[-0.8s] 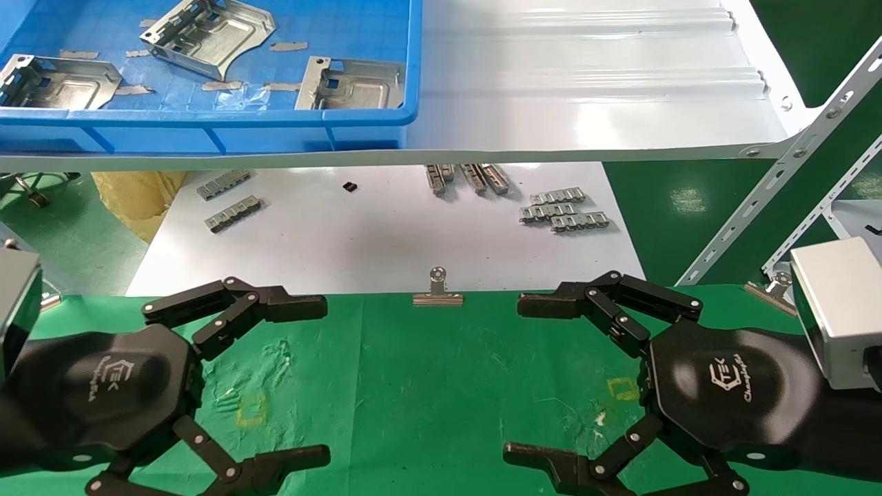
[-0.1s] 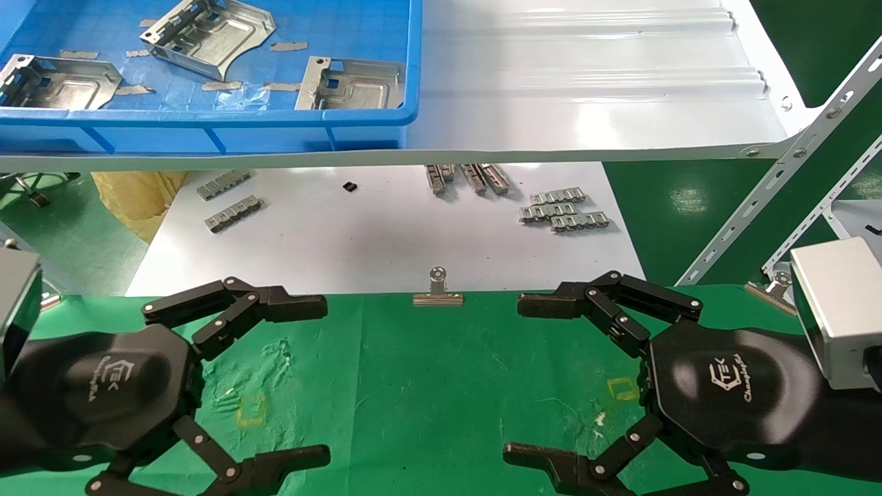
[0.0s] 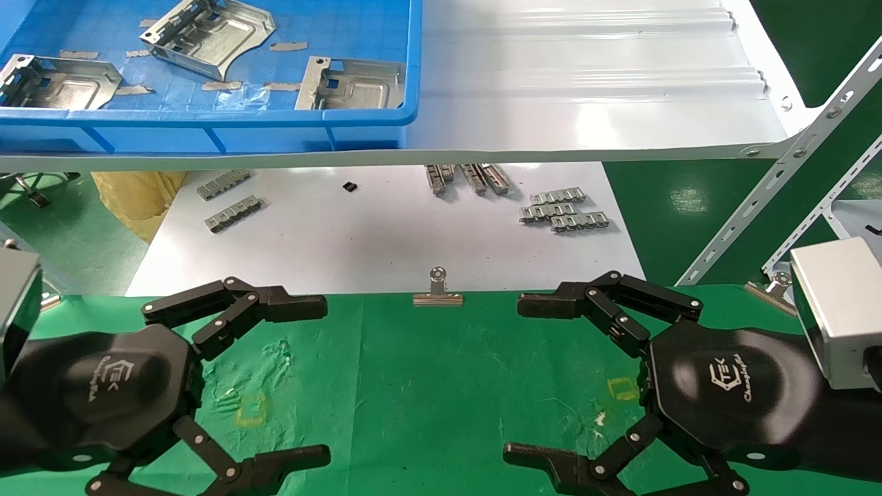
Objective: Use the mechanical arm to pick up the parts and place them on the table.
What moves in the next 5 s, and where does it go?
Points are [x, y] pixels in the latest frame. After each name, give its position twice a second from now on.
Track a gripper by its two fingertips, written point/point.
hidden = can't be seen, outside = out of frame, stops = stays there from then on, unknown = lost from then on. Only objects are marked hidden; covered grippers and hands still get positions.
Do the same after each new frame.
robot's left gripper: [311, 449]/[310, 326] [311, 449]/[310, 326] [311, 449]/[310, 326] [311, 449]/[310, 326] [311, 449]/[310, 326] [312, 441]/[310, 317] [303, 168]/[276, 82] outside [201, 13]/outside [183, 10]/outside [182, 7]/[166, 1]
robot's right gripper: [511, 457]/[518, 309] [511, 457]/[518, 309] [511, 457]/[518, 309] [508, 451]/[515, 312] [496, 426]/[502, 328] [488, 391]/[490, 355] [487, 376]/[488, 368] [487, 376]/[488, 369] [487, 383]/[489, 362] [492, 413]/[497, 337] [504, 444]/[511, 316]

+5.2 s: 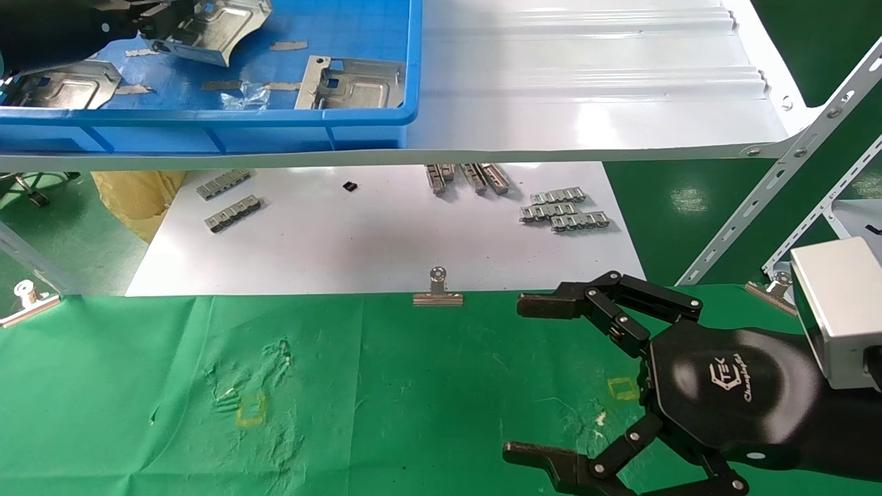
stamped metal bracket: [212, 22] [208, 0] [267, 49] [283, 237] [233, 440] [247, 405] stops
robot's left gripper: outside outside outside [282, 217]/[281, 204] [251, 385]/[253, 375] [257, 372]/[259, 363] [263, 377]/[264, 358] [263, 396]/[265, 352] [281, 395]/[279, 329] [302, 387]/[295, 311] [313, 390]/[304, 303]

